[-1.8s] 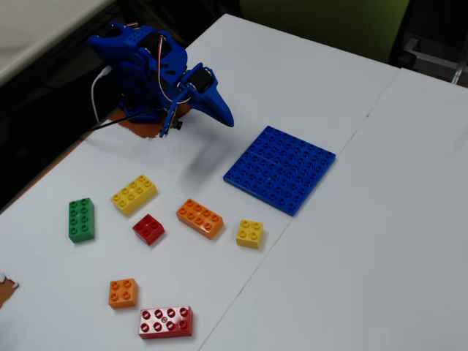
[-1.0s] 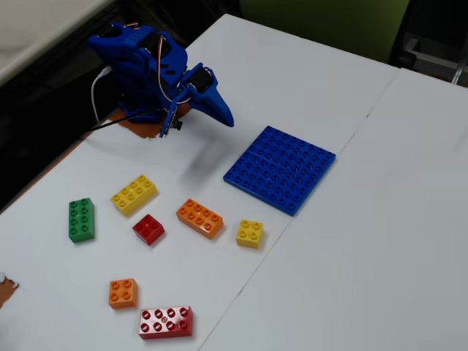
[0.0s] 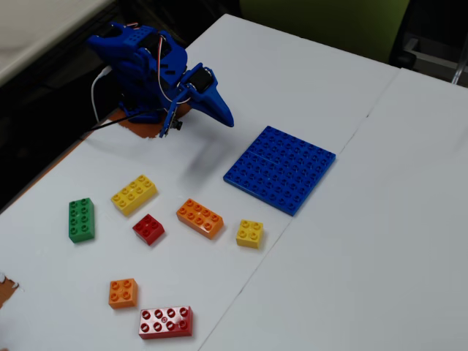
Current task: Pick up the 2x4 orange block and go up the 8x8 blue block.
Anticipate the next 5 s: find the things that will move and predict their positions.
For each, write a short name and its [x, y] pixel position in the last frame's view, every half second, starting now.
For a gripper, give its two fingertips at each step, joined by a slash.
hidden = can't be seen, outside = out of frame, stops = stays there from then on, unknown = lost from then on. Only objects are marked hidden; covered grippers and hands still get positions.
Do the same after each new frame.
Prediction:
gripper: [230, 134]/[230, 134] [229, 126]/[229, 126] [230, 118]/[230, 118] [226, 137]/[226, 137] [201, 160]/[201, 160] [193, 196]/[204, 187] [191, 212]/[210, 193] [191, 228]/[212, 205] [189, 234]/[211, 210] stops

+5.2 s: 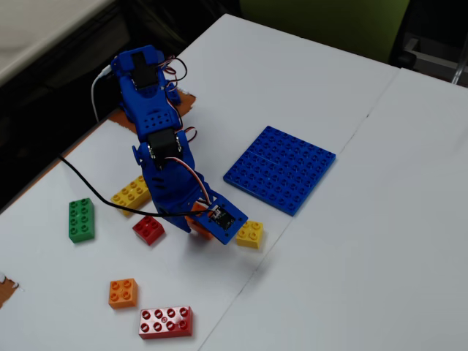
orange 2x4 block: [200, 219] [200, 222] [198, 218] [199, 195] [224, 158] [257, 132] [276, 133] [273, 134] [275, 137] stops
gripper: [191, 232]/[212, 211] [191, 233]/[204, 220] [190, 232]/[203, 221] [185, 208]/[199, 197] [218, 165]/[233, 154] [252, 140]/[266, 129] [272, 140]/[285, 129] [265, 144]/[278, 133] [267, 148]/[280, 138] [271, 147]/[283, 137] [270, 146]/[282, 135]

